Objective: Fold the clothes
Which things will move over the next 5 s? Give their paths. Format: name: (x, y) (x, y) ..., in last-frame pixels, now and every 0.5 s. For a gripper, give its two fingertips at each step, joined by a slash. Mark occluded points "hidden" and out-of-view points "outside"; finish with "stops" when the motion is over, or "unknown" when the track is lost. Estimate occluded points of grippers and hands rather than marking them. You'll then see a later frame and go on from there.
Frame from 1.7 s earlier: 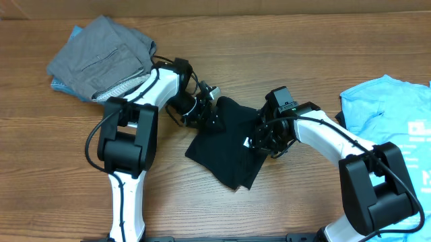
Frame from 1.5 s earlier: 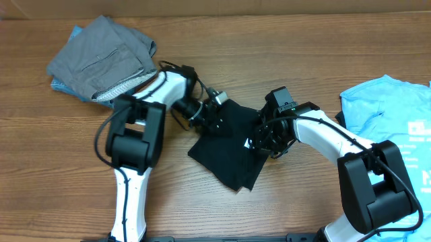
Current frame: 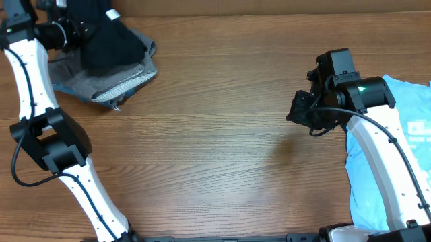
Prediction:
folded black garment: (108, 37) (104, 43) (100, 49) stops
robot's left gripper: (94, 32)/(97, 28) (67, 79)/(80, 54) (37, 54)/(75, 41) (53, 111)/(115, 123) (81, 136)/(129, 140) (80, 122)/(128, 126) (83, 120)/(130, 124) (84, 117)/(130, 121) (86, 115)/(132, 118) stops
robot's right gripper: (290, 117)/(297, 119) (291, 121)/(297, 123) (301, 90)/(315, 93) (352, 138)/(400, 131) (350, 141)/(398, 135) (350, 141)/(398, 135) (345, 140)/(391, 135) (327, 110)/(369, 108) (299, 140)/(332, 138) (296, 145)/(327, 142) (296, 145)/(327, 142)

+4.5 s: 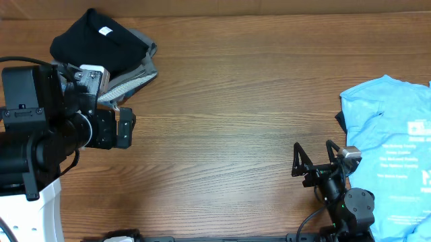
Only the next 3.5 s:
robot's left gripper: (87, 115)/(132, 118) (87, 115)/(132, 118) (90, 112)/(135, 116) (88, 116)/(137, 124) (114, 141)/(154, 148) (126, 139)/(162, 146) stops

